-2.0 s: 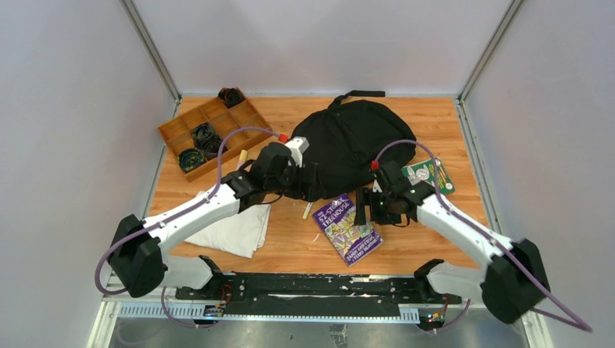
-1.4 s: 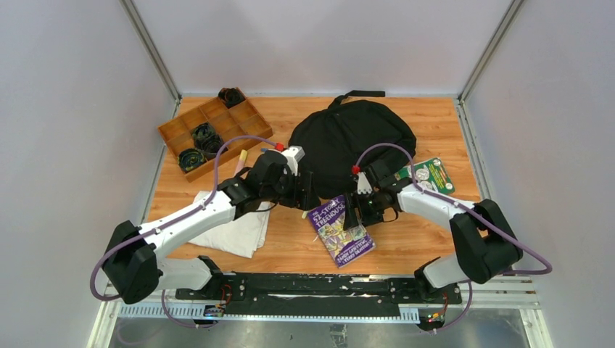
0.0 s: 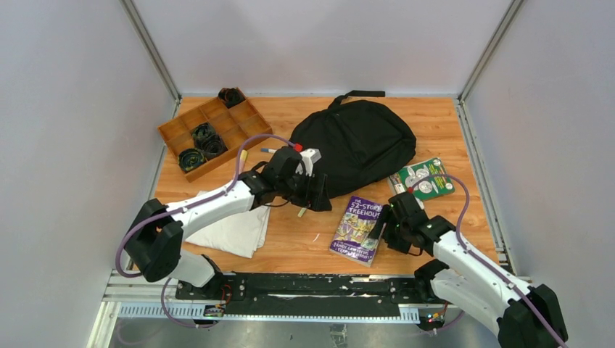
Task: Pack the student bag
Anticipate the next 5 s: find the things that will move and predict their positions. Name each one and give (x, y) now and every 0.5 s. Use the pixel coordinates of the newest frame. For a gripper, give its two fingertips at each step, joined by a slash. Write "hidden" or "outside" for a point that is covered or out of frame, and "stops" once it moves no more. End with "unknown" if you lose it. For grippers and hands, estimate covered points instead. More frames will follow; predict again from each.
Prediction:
purple paperback book: (357, 231) (351, 228) (358, 212) (364, 195) (353, 179) (351, 170) (352, 166) (352, 167) (350, 166) (349, 163) (346, 159)
robot's left gripper: (313, 202)/(332, 207) (322, 220)/(339, 225) (319, 209)/(337, 213) (311, 205)/(325, 203) (316, 198)/(321, 194) (323, 196)/(325, 191) (309, 192)/(319, 194) (311, 188)/(322, 187) (322, 182)/(328, 179) (338, 184)/(341, 182) (342, 175)/(343, 174)
robot's right gripper: (371, 235)/(388, 244) (368, 231)/(369, 231) (378, 222)/(378, 222) (380, 202)/(380, 202) (365, 185)/(365, 186) (364, 178)/(364, 178) (369, 173)/(369, 173) (367, 174)/(367, 175) (365, 173)/(365, 173) stops

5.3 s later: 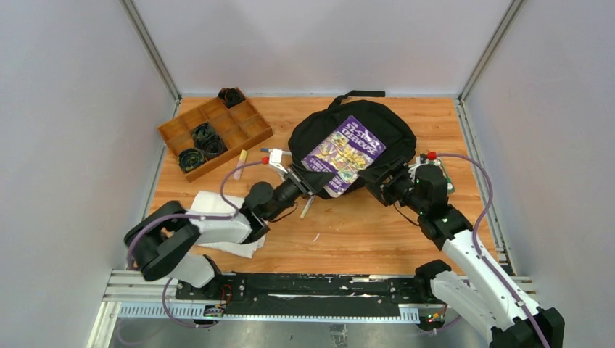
purple paperback book: (344, 156) (270, 127) (266, 158) (258, 159) (258, 160) (278, 157) (307, 154) (328, 150) (337, 152) stops
robot's left gripper: (332, 172)/(333, 171) (261, 145)/(264, 143) (256, 171)/(259, 168) (248, 172)/(251, 169) (248, 172)/(251, 170) (261, 172)/(263, 170) (300, 160)/(303, 158) (329, 154)/(331, 152) (341, 151)/(344, 147) (330, 154)/(345, 143) (307, 159)/(325, 155)
robot's right gripper: (360, 171)/(365, 183) (338, 147)/(355, 146) (309, 171)/(322, 166) (302, 174)/(316, 167) (314, 165)/(314, 165) (329, 135)/(329, 135) (332, 134)/(332, 134) (333, 128)/(333, 128) (334, 126)/(334, 126) (342, 127)/(342, 127) (345, 129)/(345, 129)

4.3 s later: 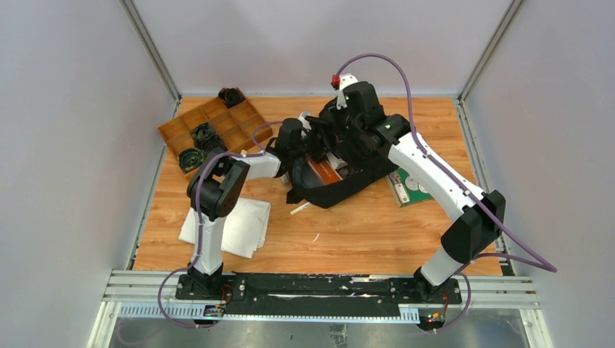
green paperback book: (422, 182) (422, 182) (422, 182) (422, 182) (422, 182) (422, 182) (420, 187) (419, 193) (419, 193) (420, 197) (421, 205)
robot's left gripper: (338, 154)/(347, 145) (322, 156)/(338, 148) (286, 165)/(307, 163) (288, 159)/(314, 166) (286, 164)/(312, 172) (286, 163)/(313, 170) (282, 164)/(309, 171) (286, 167)/(312, 175) (284, 168)/(310, 176) stops
robot's right gripper: (336, 128)/(336, 128) (345, 128)/(345, 128) (336, 138)/(360, 135) (433, 174)/(451, 192) (425, 180)/(438, 197) (427, 139)/(441, 150) (423, 168)/(437, 176) (419, 173)/(435, 183) (412, 171)/(427, 182) (415, 177)/(427, 184) (406, 191)/(422, 197)

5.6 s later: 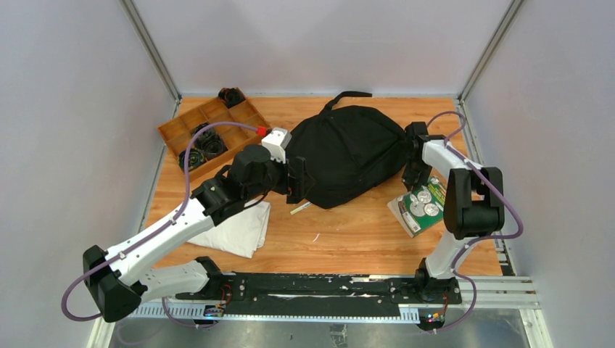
green paperback book: (421, 207) (403, 207) (386, 196) (371, 185) (380, 205) (385, 227) (381, 226) (381, 226) (384, 231) (371, 230) (360, 188)
robot's left gripper: (288, 171)/(313, 179) (291, 175)/(317, 182) (306, 181)/(329, 187) (308, 183)/(325, 184) (316, 190)/(328, 191) (339, 224)/(354, 226) (361, 217)/(376, 213) (374, 209)/(390, 202) (389, 209)/(389, 209) (379, 213)/(379, 213) (355, 172)/(356, 172)
robot's right gripper: (412, 192)/(412, 192) (402, 193)/(402, 193) (389, 187)/(389, 187) (382, 164)/(382, 164) (386, 194)/(386, 194) (385, 214)/(385, 214) (386, 214)/(386, 214) (386, 214)/(386, 214) (385, 218)/(386, 219) (401, 192)/(423, 196) (385, 182)/(405, 181)

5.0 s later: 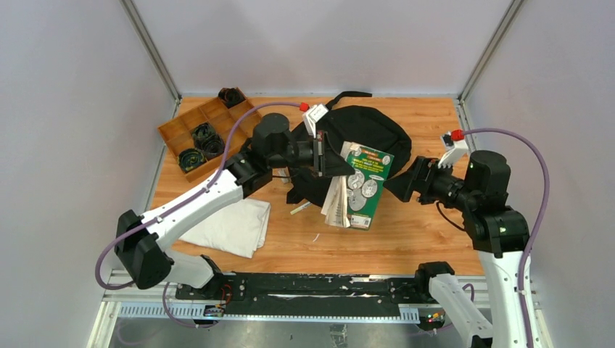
green paperback book: (359, 186) (359, 183) (362, 183) (366, 186) (365, 185) (364, 185) (339, 156) (297, 143) (254, 148) (238, 153) (236, 157)
robot's left gripper: (355, 171)/(355, 171) (349, 163)/(350, 163) (332, 153)/(348, 157) (328, 184)/(343, 216) (345, 196)/(356, 227) (349, 194)/(358, 210) (336, 184)/(340, 189) (267, 142)/(273, 142) (242, 159)/(245, 155) (229, 165)/(232, 161) (229, 167)/(232, 163)
robot's right gripper: (384, 182)/(403, 181) (368, 179)/(375, 178) (370, 175)/(372, 176) (375, 178)/(378, 182) (374, 177)/(377, 181) (373, 178)/(375, 182) (373, 164)/(384, 179) (352, 149)/(373, 149) (299, 170)/(314, 161) (288, 168)/(300, 161) (294, 165)/(294, 165)

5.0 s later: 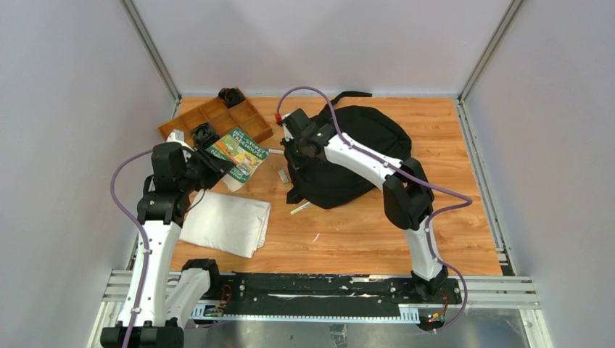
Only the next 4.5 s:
purple paperback book: hidden (335, 158) (337, 159) (337, 165) (337, 166) (338, 166) (338, 166) (337, 165) (343, 165) (367, 162)
green paperback book: (236, 158) (254, 152) (296, 154) (318, 152) (333, 153) (339, 158) (342, 160) (343, 160) (351, 159) (376, 156)
black backpack: (348, 155) (346, 156) (348, 157) (347, 160) (347, 161) (348, 161) (349, 161) (351, 160) (358, 159) (382, 159)
white and yellow pen: (304, 206) (304, 206) (304, 207) (308, 217) (308, 219) (308, 219) (308, 219) (309, 219) (311, 218) (313, 216)
orange book: hidden (330, 165) (330, 168) (331, 172) (331, 173) (331, 173) (331, 173) (331, 173) (338, 171) (362, 167)
robot's left gripper: (229, 167)/(232, 163) (243, 163)/(245, 160) (286, 164)/(288, 160) (311, 156)/(313, 152) (341, 154)/(344, 150) (345, 163)/(359, 148) (326, 164)/(342, 156) (278, 188)/(303, 183) (312, 183)/(312, 183) (321, 174)/(331, 173)
robot's right gripper: (294, 165)/(294, 165) (315, 128)/(315, 128) (329, 121)/(329, 121) (335, 118)/(335, 118) (333, 118)/(333, 118) (335, 117)/(335, 117) (353, 121)/(353, 121) (355, 121)/(355, 121) (367, 127)/(367, 127) (379, 145)/(379, 145)

